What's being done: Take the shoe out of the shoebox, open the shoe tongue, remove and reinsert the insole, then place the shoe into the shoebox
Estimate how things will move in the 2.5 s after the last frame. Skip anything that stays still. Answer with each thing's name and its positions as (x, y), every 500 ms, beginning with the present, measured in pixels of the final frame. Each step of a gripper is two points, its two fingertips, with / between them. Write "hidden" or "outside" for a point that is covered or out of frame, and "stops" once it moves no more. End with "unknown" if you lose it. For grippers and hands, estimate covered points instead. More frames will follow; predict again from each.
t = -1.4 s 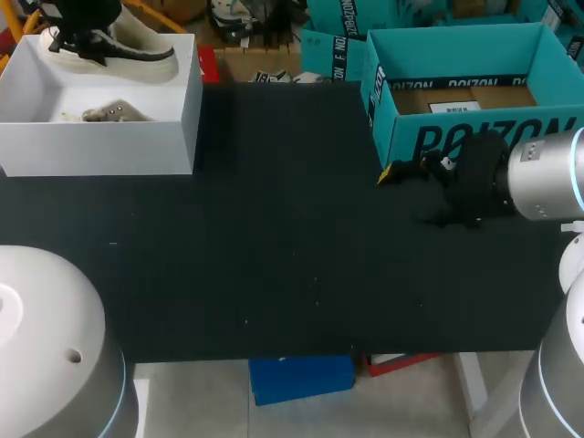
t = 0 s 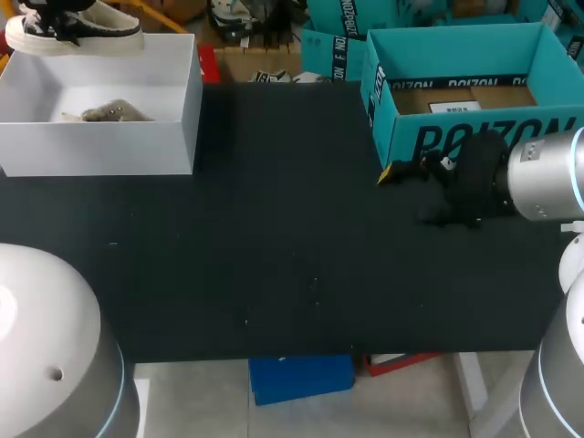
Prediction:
black and cream sneaker: (77, 29) (89, 55) (99, 75) (109, 85) (114, 95) (115, 99)
robot's left gripper: (75, 38)/(74, 40) (94, 64)/(94, 66) (106, 82)/(106, 84) (112, 90)/(112, 92) (118, 96)/(118, 98) (120, 100)/(120, 102)

